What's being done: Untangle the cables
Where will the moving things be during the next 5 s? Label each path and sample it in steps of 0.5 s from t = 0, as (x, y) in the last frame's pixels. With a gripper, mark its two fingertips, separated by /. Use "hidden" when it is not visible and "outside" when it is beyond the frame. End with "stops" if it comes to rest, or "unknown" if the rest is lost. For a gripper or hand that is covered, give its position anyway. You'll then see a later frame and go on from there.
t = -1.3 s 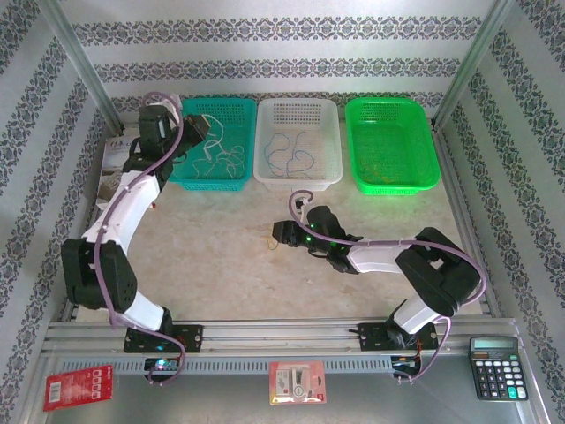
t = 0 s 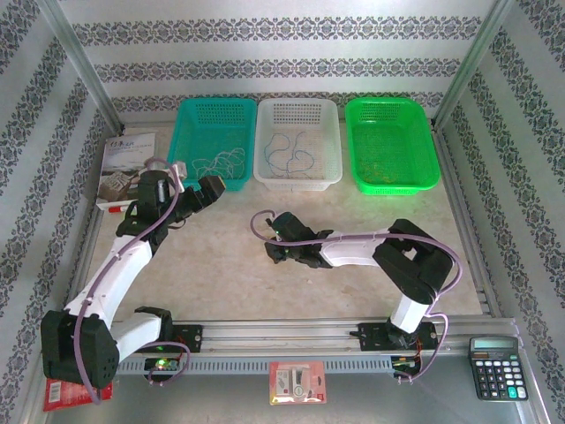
yellow cable: hidden hidden (298, 201) (290, 196) (286, 193) (290, 193) (300, 194) (364, 149) (370, 159) (368, 164) (368, 164)
robot's left gripper: (203, 197)/(223, 184) (209, 201)/(229, 190) (244, 202)/(260, 194) (272, 197)/(279, 192) (278, 201)/(283, 197) (282, 200)/(282, 200) (275, 185)/(275, 185) (263, 197)/(279, 193) (244, 201)/(266, 199) (204, 186)/(232, 182) (147, 197)/(181, 191)
robot's right gripper: (269, 246)/(273, 245) (280, 237)/(280, 237) (297, 206)/(297, 206) (291, 200)/(291, 200) (289, 199)/(289, 199) (291, 201)/(291, 201) (321, 204)/(321, 204) (374, 152)/(374, 152) (384, 131)/(401, 149) (376, 129)/(400, 145) (372, 196)/(405, 203)

